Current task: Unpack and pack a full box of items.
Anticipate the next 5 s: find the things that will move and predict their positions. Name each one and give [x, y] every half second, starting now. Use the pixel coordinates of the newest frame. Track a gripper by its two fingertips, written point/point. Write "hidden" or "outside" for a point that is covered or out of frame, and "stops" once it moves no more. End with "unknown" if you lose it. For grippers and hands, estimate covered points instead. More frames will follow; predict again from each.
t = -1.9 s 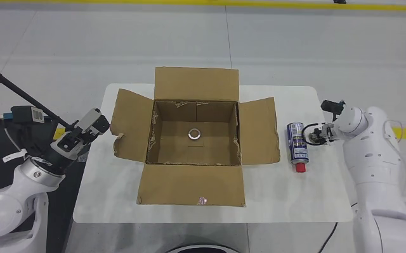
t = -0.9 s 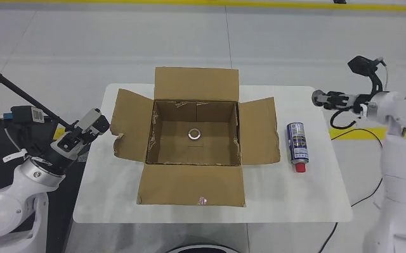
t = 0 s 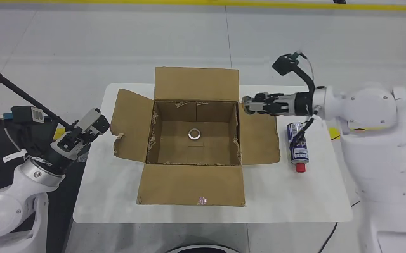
metal flange: [248, 105] [234, 115] [221, 125] [211, 133] [214, 134] [216, 137] stops
robot's right gripper: [249, 105]/[252, 103] [213, 124]/[217, 121] [213, 134]/[217, 132] [207, 135]/[211, 132] [212, 136]/[215, 132] [211, 141]/[222, 130] [212, 135]/[235, 110] [267, 110]/[306, 92] [314, 126]/[356, 124] [294, 144]/[328, 144] [285, 148]/[318, 149]

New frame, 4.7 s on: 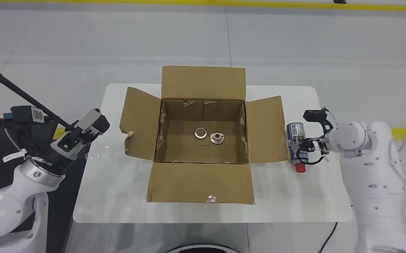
blue spray can with red cap: [298, 146] [300, 142] [303, 139] [299, 108] [259, 82] [227, 94] [212, 105] [200, 123] [195, 141] [197, 150] [200, 151]
robot's right gripper: [289, 146]/[323, 147] [282, 150]/[315, 150] [291, 146]/[307, 147] [312, 96]/[329, 96] [257, 82]/[272, 76] [215, 110]/[228, 99] [215, 110]/[228, 100] [196, 138]/[203, 122] [196, 155]/[199, 139] [200, 160]/[202, 145] [202, 161]/[205, 143]

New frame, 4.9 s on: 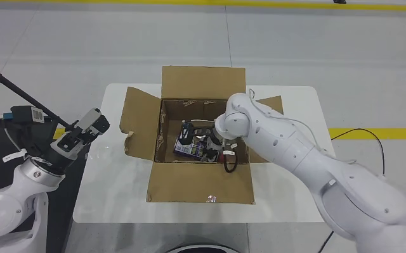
robot's left gripper: [102, 117]/[96, 111] [102, 117]/[96, 111] [97, 119]/[96, 112] [112, 130]/[120, 119] [130, 128]/[138, 119] [152, 130]/[162, 125] [166, 137]/[181, 132] [169, 142]/[188, 139] [171, 144]/[192, 142] [170, 145]/[191, 141] [164, 137]/[183, 131]
robot's right gripper: [202, 161]/[204, 146] [203, 165]/[208, 132] [197, 130]/[214, 98] [202, 121]/[222, 90] [214, 103]/[238, 79] [249, 107]/[266, 90] [262, 108]/[278, 98] [278, 117]/[292, 115] [275, 127]/[282, 124] [263, 129]/[257, 115] [226, 130]/[223, 119]

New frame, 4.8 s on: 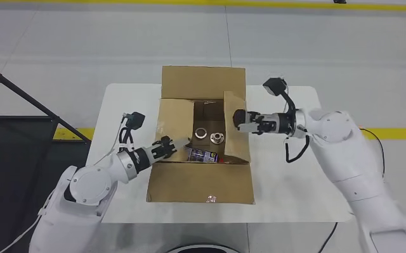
robot's left gripper: [169, 143]/[189, 139] [151, 129]/[161, 116] [137, 146]/[139, 141] [141, 153]/[141, 150] [137, 180]/[136, 183] [152, 190]/[150, 193] [154, 183]/[148, 182] [150, 169]/[141, 167] [151, 154]/[147, 152] [155, 148]/[161, 146] [156, 145]/[165, 142]
robot's right gripper: [239, 129]/[234, 117] [213, 137]/[213, 126] [208, 141]/[210, 128] [204, 140]/[208, 127] [214, 101]/[228, 94] [236, 80]/[252, 79] [233, 87]/[245, 89] [239, 81]/[241, 81] [246, 78]/[239, 75] [245, 88]/[235, 87] [233, 95]/[230, 104]

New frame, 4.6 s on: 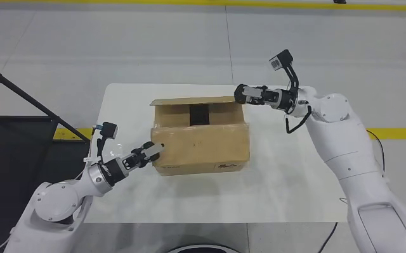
clear tape strip: [112, 151] hidden hidden hidden hidden hidden [112, 151] [112, 151] [117, 149] [117, 135] [115, 124]
robot's left gripper: [155, 148]/[162, 145] [156, 145]/[166, 142] [156, 143]/[166, 140] [139, 133]/[143, 126] [114, 138]/[109, 127] [116, 141]/[111, 127] [130, 167]/[124, 146] [140, 156]/[128, 133] [136, 144]/[121, 122] [119, 130]/[100, 111] [107, 118]/[88, 102]
robot's right gripper: [244, 90]/[235, 93] [232, 98]/[229, 107] [230, 108]/[226, 119] [230, 112]/[226, 124] stops

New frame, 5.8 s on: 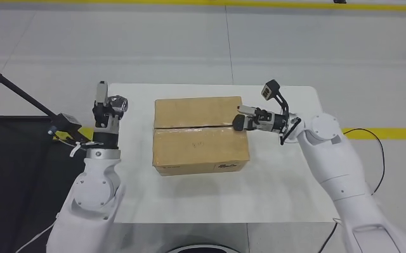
cardboard box: [200, 136] [200, 136] [200, 136] [192, 137] [187, 137] stops
clear tape strip: [122, 107] [134, 107] [146, 106] [140, 103] [141, 102] [151, 105] [167, 109] [180, 112] [190, 115] [200, 116] [206, 116]
robot's left gripper: [118, 99]/[101, 83] [138, 92]/[128, 80] [141, 92]/[132, 79] [133, 89]/[122, 74] [136, 89]/[125, 75] [149, 94]/[144, 82] [166, 100]/[164, 90] [179, 104]/[178, 94] [189, 106]/[190, 95] [198, 107]/[201, 95] [208, 109]/[213, 96]
robot's right gripper: [239, 106]/[233, 123] [250, 104]/[242, 120] [255, 118]/[249, 135] [245, 126]/[238, 141] [242, 129]/[233, 144] [241, 129]/[230, 144] [251, 125]/[240, 140] [256, 127]/[244, 141] [265, 127]/[251, 141] [271, 129]/[257, 143] [275, 131]/[260, 144]

